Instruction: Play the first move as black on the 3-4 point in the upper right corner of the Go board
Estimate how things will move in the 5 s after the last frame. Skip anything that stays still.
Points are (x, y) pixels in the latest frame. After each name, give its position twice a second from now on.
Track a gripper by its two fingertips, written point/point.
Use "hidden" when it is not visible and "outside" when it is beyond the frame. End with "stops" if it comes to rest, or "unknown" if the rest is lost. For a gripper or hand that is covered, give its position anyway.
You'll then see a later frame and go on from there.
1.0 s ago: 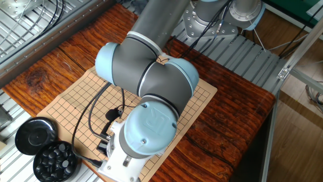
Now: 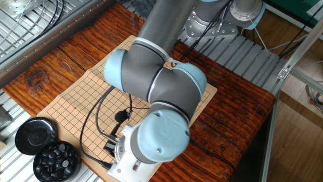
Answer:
gripper: (122, 158)/(121, 158) (124, 160)/(124, 159) (123, 159)/(123, 159) (126, 161)/(125, 161) (125, 162)/(124, 162) (126, 164)/(126, 163) (128, 162)/(127, 162) (128, 161)/(127, 160) (128, 163)/(126, 161) (130, 165)/(127, 163) (132, 164)/(127, 161)

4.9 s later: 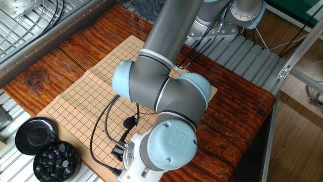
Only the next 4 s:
gripper: (131, 164)/(128, 162) (133, 165)/(125, 160) (133, 167)/(125, 162) (133, 168)/(125, 164) (132, 168)/(124, 164) (135, 170)/(127, 165) (130, 166)/(126, 164) (123, 161)/(122, 161) (114, 159)/(114, 159)

